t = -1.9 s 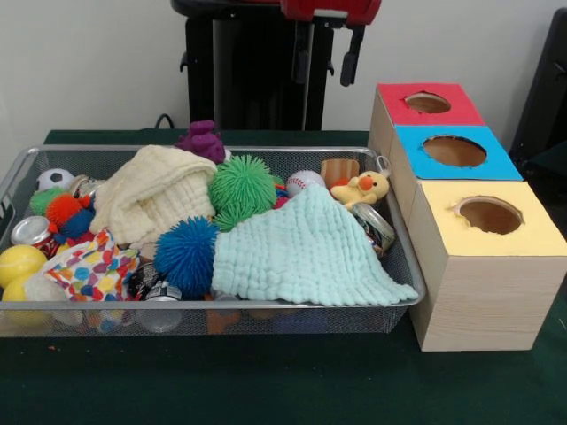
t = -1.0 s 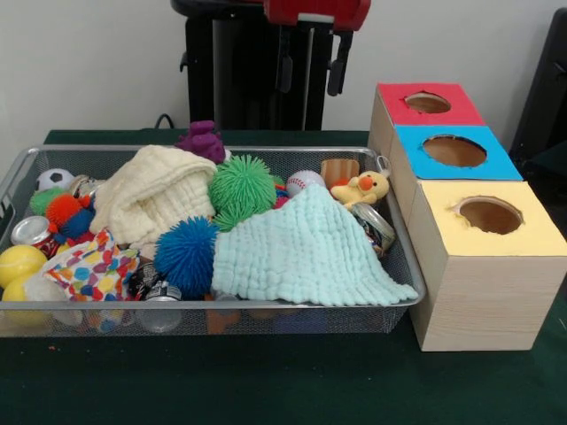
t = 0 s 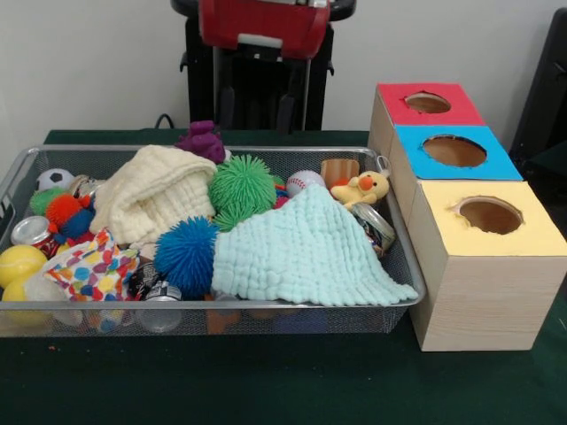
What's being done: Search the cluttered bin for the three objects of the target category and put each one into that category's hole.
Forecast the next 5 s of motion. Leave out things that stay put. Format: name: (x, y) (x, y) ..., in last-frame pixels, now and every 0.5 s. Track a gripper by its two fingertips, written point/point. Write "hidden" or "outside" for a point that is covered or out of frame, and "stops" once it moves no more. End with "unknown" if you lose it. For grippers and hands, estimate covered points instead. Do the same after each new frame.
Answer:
gripper: (272, 133)/(227, 128) (184, 169)/(136, 160) (102, 207)/(50, 197) (94, 245)/(43, 237) (114, 275)/(66, 269) (119, 298)/(72, 291) (114, 306)/(69, 299) (107, 285)/(64, 277) (97, 265)/(55, 256) (98, 269)/(58, 260) (117, 269)/(79, 261)

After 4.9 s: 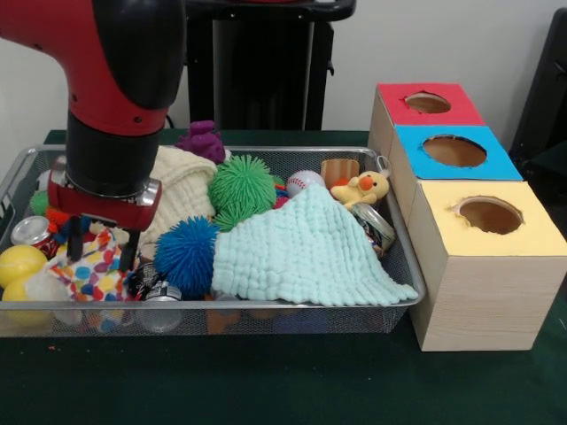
colorful polka-dot wrapper: (87, 275) (89, 274) (84, 284) (83, 283) (103, 250) (139, 206) (167, 182) (234, 179) (300, 193) (376, 187) (436, 178)
gripper: (113, 270)/(75, 262) (120, 267)/(84, 260) (89, 297)/(78, 295) (84, 298)/(84, 298) (115, 239)/(115, 239) (137, 194)/(137, 194) (167, 167)/(167, 167) (236, 165)/(236, 165) (307, 182)/(307, 182) (392, 176)/(392, 176) (455, 164)/(455, 164)

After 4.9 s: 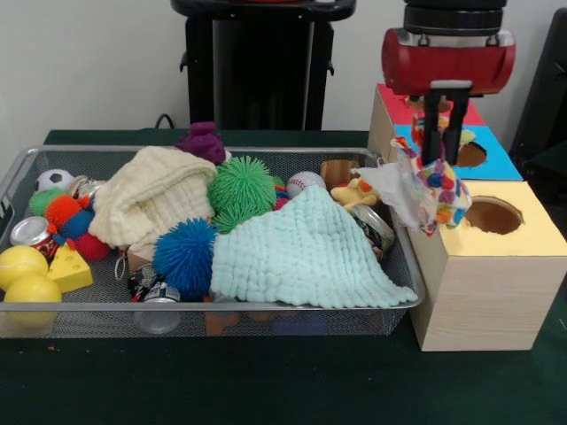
colorful polka-dot wrapper: (423, 180) (466, 173) (478, 184) (476, 205) (479, 214) (485, 219) (487, 221) stops
gripper: (433, 168)/(433, 168) (478, 159)/(478, 159) (490, 171)/(490, 171) (473, 197)/(473, 197) (462, 216)/(462, 216) (471, 229)/(471, 229) (473, 231)/(473, 231) stops

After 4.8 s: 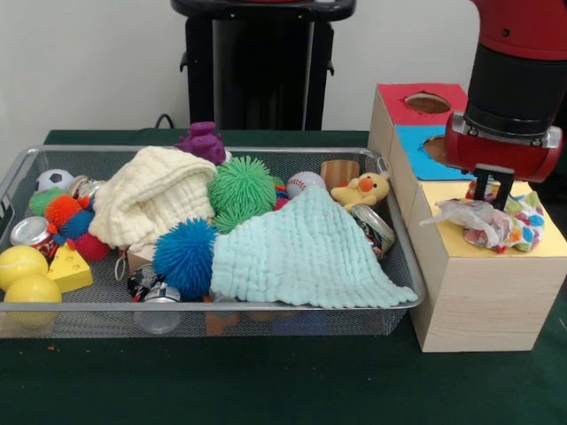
colorful polka-dot wrapper: (491, 220) (490, 218) (489, 217) (487, 222) (486, 230) (487, 232) (488, 230) (488, 226) (487, 221) stops
gripper: (476, 230)/(476, 230) (476, 228)/(476, 228) (469, 236)/(469, 236) (458, 248)/(458, 248) (461, 274)/(461, 274) (465, 274)/(465, 274) (463, 272)/(463, 272) (456, 264)/(456, 264) (468, 245)/(468, 245) (476, 234)/(468, 232) (496, 229)/(465, 222)

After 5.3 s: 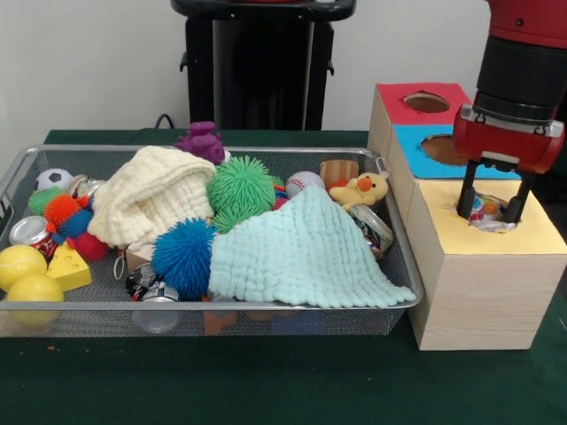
colorful polka-dot wrapper: (488, 215) (492, 204) (491, 200) (490, 201) hidden hidden hidden hidden hidden hidden hidden
gripper: (497, 226)/(464, 218) (500, 213)/(467, 205) (500, 212)/(467, 205) (499, 214)/(468, 205) (499, 215)/(468, 204) (484, 214)/(463, 207) (460, 208)/(460, 208) (463, 205)/(463, 205) (451, 190)/(451, 190) (408, 158)/(408, 158) (379, 164)/(379, 164)

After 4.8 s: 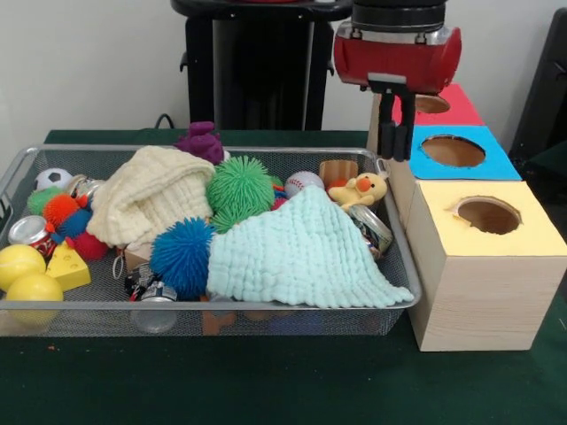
light blue cloth: (302, 255) (302, 255) (302, 255) (302, 255) (302, 255) (302, 255) (304, 255) (316, 256) (316, 254) (284, 229) (215, 186)
gripper: (389, 159)/(389, 159) (349, 171)/(349, 171) (280, 174)/(280, 174) (243, 185)/(243, 185) (247, 214)/(247, 214) (285, 236)/(249, 225) (295, 255)/(262, 245) (306, 279)/(275, 269) (284, 277)/(284, 277) (268, 229)/(268, 229) (203, 159)/(203, 159)

